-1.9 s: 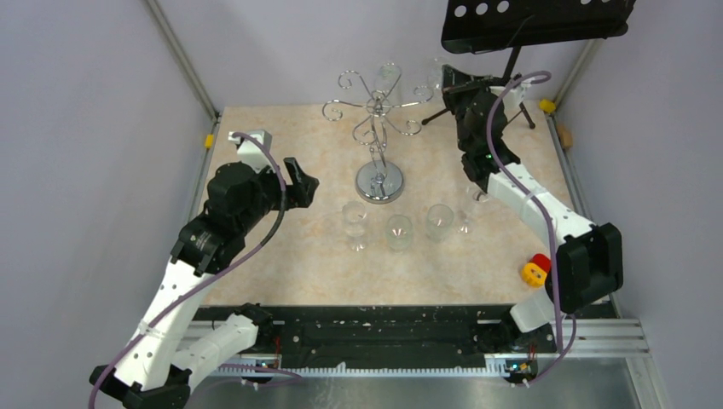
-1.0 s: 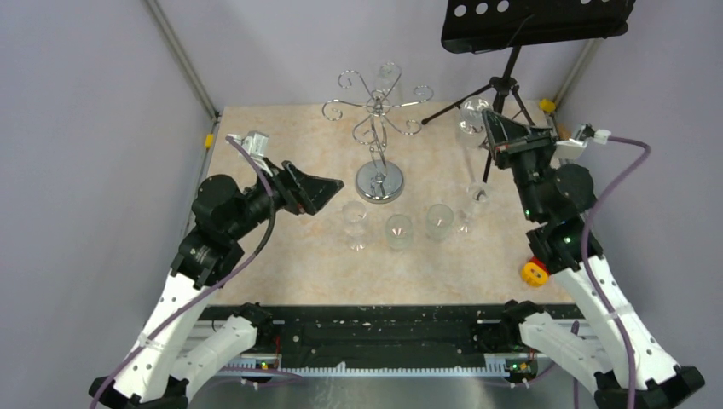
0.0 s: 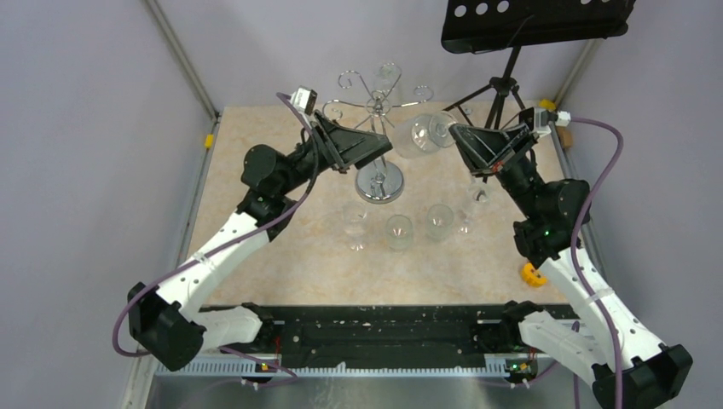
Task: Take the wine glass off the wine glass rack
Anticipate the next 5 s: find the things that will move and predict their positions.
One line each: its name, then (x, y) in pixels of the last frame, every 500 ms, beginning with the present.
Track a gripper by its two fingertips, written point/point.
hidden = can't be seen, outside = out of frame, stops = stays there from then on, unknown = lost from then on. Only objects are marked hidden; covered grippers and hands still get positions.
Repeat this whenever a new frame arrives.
clear wine glass: (423, 134) (421, 139) (420, 143) (409, 151) (370, 129) hidden hidden (317, 233) stops
robot's left gripper: (392, 143)/(387, 137) (406, 141)/(394, 135) (404, 146)/(395, 144) (399, 150)/(398, 150) (370, 134)/(371, 134) (302, 165)/(304, 165) (311, 219)/(313, 219) (324, 230)/(325, 230) (326, 232)/(328, 232) (319, 229)/(329, 229) (293, 175)/(319, 173)
robot's right gripper: (454, 124)/(453, 125) (456, 129)/(455, 129) (460, 133)/(459, 134) (461, 132)/(450, 135) (475, 134)/(468, 142) (488, 147)/(492, 156) (500, 156)/(505, 166) (500, 162)/(505, 172) stops

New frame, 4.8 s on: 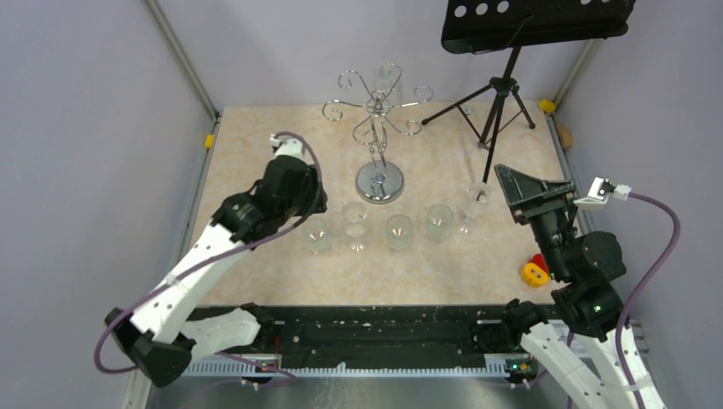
robot's left gripper: (304, 198)/(325, 197) (315, 109)/(338, 104) (355, 61)/(371, 48) (371, 66)/(379, 56) (369, 68)/(377, 58) (366, 71)/(374, 61) (378, 72)/(383, 64) (382, 69)/(383, 67) (377, 71)/(379, 68) (383, 67)/(383, 67) (389, 64)/(389, 64)

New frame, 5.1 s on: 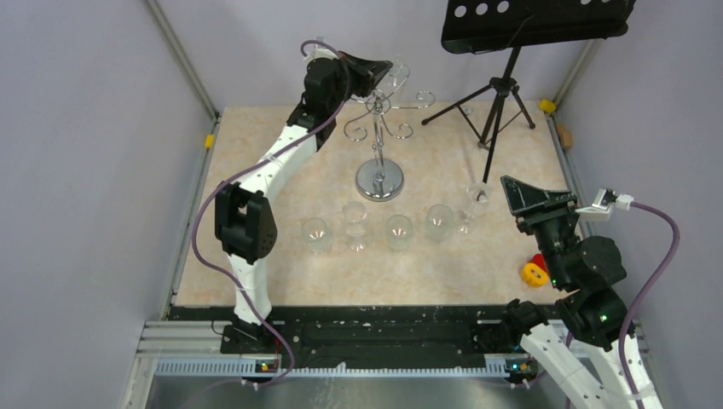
clear wine glass: (393, 78) (399, 79) (402, 79) (404, 79) (405, 80) (403, 82) (395, 79) (387, 75) (379, 52) (359, 42) (339, 32)
robot's left gripper: (390, 63)/(390, 63) (393, 64)/(393, 64) (394, 64)/(394, 64) (399, 60)/(399, 60) (402, 63)/(402, 63) (398, 66)/(398, 66) (389, 67)/(389, 67) (377, 59)/(377, 59) (368, 34)/(368, 34) (346, 21)/(346, 21) (319, 14)/(319, 14)
robot's right gripper: (505, 175)/(509, 183) (505, 175)/(509, 183) (503, 174)/(507, 182) (500, 173)/(504, 181) (500, 173)/(504, 181) (499, 172)/(503, 180) (499, 172)/(503, 180) (499, 172)/(503, 180) (499, 172)/(503, 180) (495, 169)/(503, 181) (475, 165)/(483, 172)

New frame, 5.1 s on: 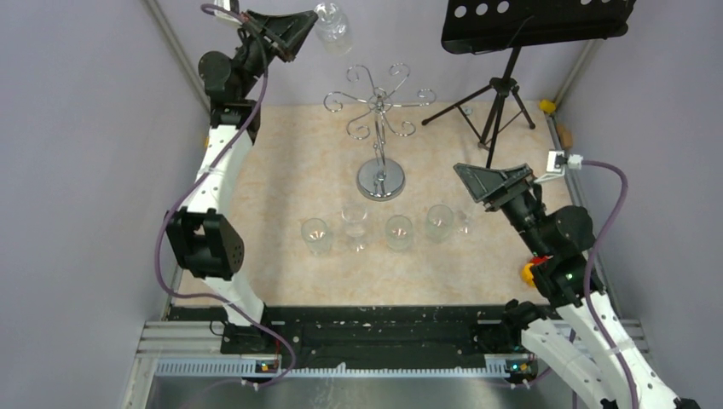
clear wine glass: (333, 29) (345, 75) (349, 107) (337, 114) (316, 120) (272, 146) hidden hidden hidden hidden hidden
robot's left gripper: (312, 11)/(312, 11) (309, 60)/(309, 60) (309, 97)/(309, 97) (298, 96)/(298, 96) (252, 123)/(248, 123) (160, 173)/(183, 155) (135, 188)/(162, 167) (132, 190)/(159, 168) (134, 189)/(160, 168) (131, 188)/(159, 167) (151, 177)/(182, 162)
robot's right gripper: (456, 163)/(464, 167) (415, 147)/(417, 141) (381, 134)/(374, 117) (364, 137)/(363, 135) (331, 131)/(331, 129) (263, 183)/(265, 182) (283, 261)/(284, 260) (285, 258)/(285, 256) (283, 253)/(284, 248) (269, 252)/(272, 234) (267, 235)/(277, 214)

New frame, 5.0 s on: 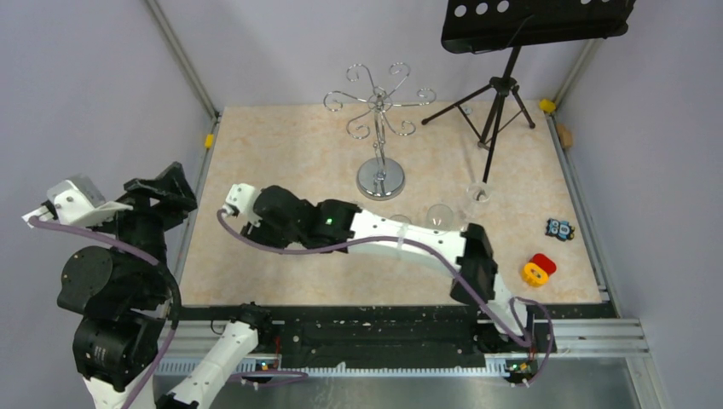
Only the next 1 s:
robot's left gripper: (147, 179)/(177, 162) (217, 179)/(254, 175) (199, 203)/(237, 192)
robot's right gripper: (265, 238)/(274, 217) (352, 204)/(378, 178) (495, 170)/(536, 164)

